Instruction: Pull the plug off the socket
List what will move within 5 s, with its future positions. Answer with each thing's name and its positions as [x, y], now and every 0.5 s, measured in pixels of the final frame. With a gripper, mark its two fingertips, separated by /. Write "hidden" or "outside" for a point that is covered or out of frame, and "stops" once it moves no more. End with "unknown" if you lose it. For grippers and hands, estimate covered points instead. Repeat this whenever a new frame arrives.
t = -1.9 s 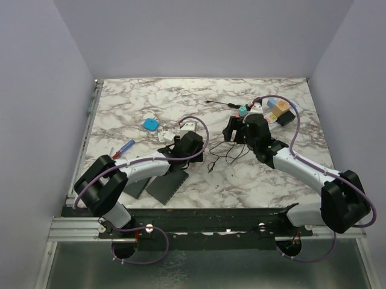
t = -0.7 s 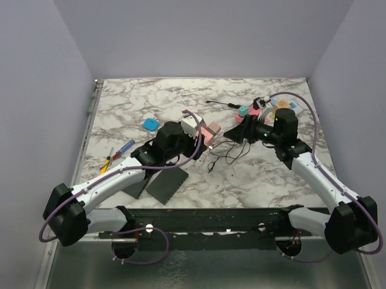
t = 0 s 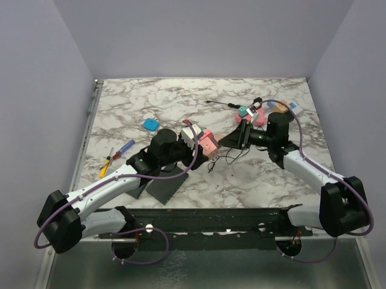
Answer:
tan plug: [217, 142] [218, 142] [214, 141] [213, 140] [213, 139] [213, 140] [213, 138] [213, 137] [212, 136] stops
robot's right gripper: [219, 142]/[222, 144] [218, 142]/[219, 143] [212, 143]/[215, 143] [211, 142]/[214, 142] [212, 141]/[214, 141] [211, 142]/[214, 142] [211, 142]/[213, 141] [214, 139]/[216, 138] [215, 140]/[216, 140] [211, 139]/[214, 138] [209, 138]/[213, 137]

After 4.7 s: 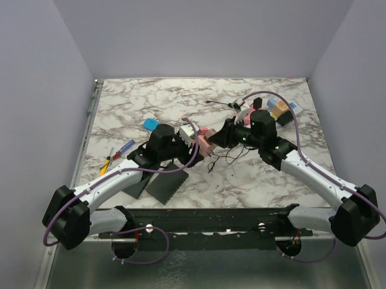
pink cube socket: [205, 146] [205, 144] [206, 142] [205, 143] [206, 143] [204, 144] [202, 141] [190, 134] [175, 126] [172, 124] [171, 122]
tan plug: [211, 135] [212, 134] [213, 131] [213, 132] [213, 132] [211, 132] [211, 132] [209, 135] [207, 141] [200, 141] [191, 140]
flat pink plug: [203, 132] [203, 131] [204, 128] [203, 129] [204, 129] [202, 130] [201, 128] [187, 124] [174, 119] [171, 117] [172, 117]
robot's left gripper: [195, 147]/[203, 156] [195, 146]/[203, 155] [196, 143]/[204, 152] [195, 143]/[203, 152] [196, 144]/[204, 153] [194, 145]/[202, 154] [195, 143]/[203, 152] [184, 139]/[194, 146] [168, 131]/[180, 135] [159, 125]/[171, 128] [160, 126]/[173, 128]
robot's right gripper: [210, 139]/[213, 137] [210, 137]/[214, 136] [213, 135]/[215, 134] [213, 136]/[214, 136] [212, 136]/[215, 135] [208, 137]/[212, 136] [211, 134]/[214, 133] [211, 137]/[213, 136] [210, 140]/[213, 139] [197, 148]/[200, 147] [188, 141]/[191, 142]

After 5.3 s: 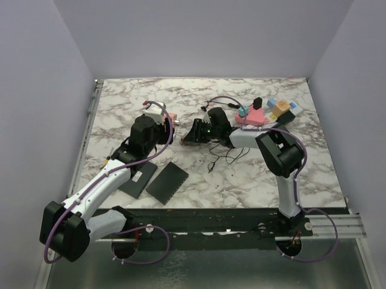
pink cube socket: [170, 122] [170, 122] [189, 131] [200, 139] [204, 143] [204, 142] [204, 144] [203, 150] [202, 149] stops
flat pink plug: [172, 116] [172, 116] [186, 120] [198, 126] [205, 130] [205, 129] [204, 132] [201, 140] [201, 138] [199, 139] [196, 139]
robot's left gripper: [161, 126]/[173, 129] [161, 127]/[174, 129] [175, 131]/[186, 137] [199, 146]/[206, 156] [198, 147]/[206, 156] [196, 146]/[205, 156] [180, 123]/[196, 136] [186, 124]/[197, 133] [189, 133]/[202, 142] [187, 134]/[201, 142] [184, 134]/[197, 138]
robot's right gripper: [184, 140]/[189, 141] [184, 140]/[196, 140] [209, 125]/[219, 124] [212, 141]/[218, 135] [206, 147]/[212, 144] [201, 147]/[207, 145] [211, 144]/[221, 138] [203, 158]/[213, 149] [198, 156]/[208, 146] [197, 157]/[207, 147] [199, 154]/[209, 144]

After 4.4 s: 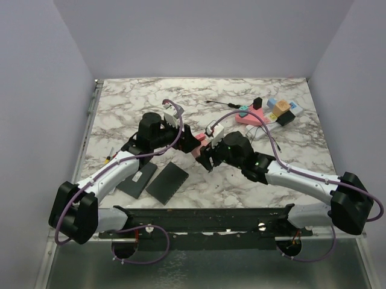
pink cube socket: [201, 150] [202, 147] [203, 146] [206, 147] [210, 145] [212, 143] [217, 138] [212, 137] [205, 140] [203, 142] [202, 143]
flat pink plug: [199, 138] [197, 139] [196, 139] [197, 140] [200, 139] [201, 139] [207, 134] [201, 133] [195, 135] stops
robot's left gripper: [188, 135]/[201, 142] [184, 133]/[197, 138] [187, 130]/[197, 132] [192, 134]/[198, 135] [195, 135]/[199, 135] [197, 135]/[200, 135] [191, 132]/[196, 130] [193, 136]/[198, 129] [194, 137]/[198, 128] [193, 135]/[195, 129] [192, 134]/[194, 131]
robot's right gripper: [197, 157]/[207, 147] [198, 154]/[209, 145] [200, 155]/[210, 146] [203, 152]/[213, 142] [204, 151]/[215, 142] [206, 145]/[218, 137] [212, 141]/[225, 135] [205, 138]/[217, 134] [198, 140]/[210, 136] [197, 143]/[208, 139] [196, 145]/[207, 139]

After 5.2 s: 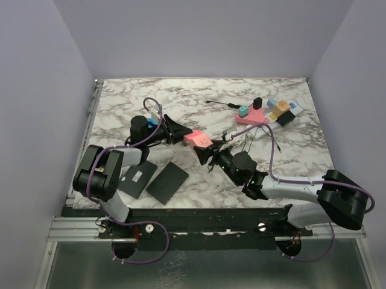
pink cube socket: [201, 144] [200, 146] [201, 142] [199, 144] [197, 146] [195, 148] [195, 150] [198, 149] [199, 146] stops
robot's right gripper: [195, 146]/[207, 140] [194, 148]/[206, 142] [193, 144]/[206, 138] [189, 149]/[202, 142] [189, 149]/[202, 144] [189, 151]/[206, 145] [196, 151]/[212, 145] [193, 156]/[208, 147] [189, 150]/[204, 141] stops

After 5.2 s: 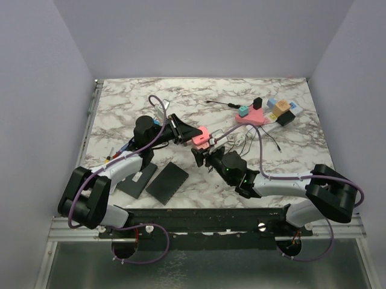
pink cube socket: [201, 144] [200, 146] [197, 147] [195, 148] [195, 148] [197, 151] [197, 151] [198, 151] [199, 152] stops
flat pink plug: [201, 135] [201, 137] [199, 137] [197, 137] [196, 138] [197, 142] [197, 142] [199, 142] [200, 142] [197, 141] [189, 134]
robot's left gripper: [200, 131]/[201, 130] [202, 133]/[204, 133] [199, 135]/[201, 135] [198, 134]/[200, 135] [196, 135]/[197, 135] [198, 137]/[199, 138] [199, 138]/[201, 139] [200, 138]/[202, 139] [200, 138]/[202, 138] [198, 137]/[200, 137] [189, 130]/[191, 130]
robot's right gripper: [192, 148]/[204, 141] [193, 153]/[206, 147] [189, 154]/[201, 149] [187, 154]/[199, 148] [187, 155]/[199, 149] [190, 159]/[201, 152] [190, 159]/[202, 153] [190, 158]/[202, 152] [193, 158]/[204, 152] stops

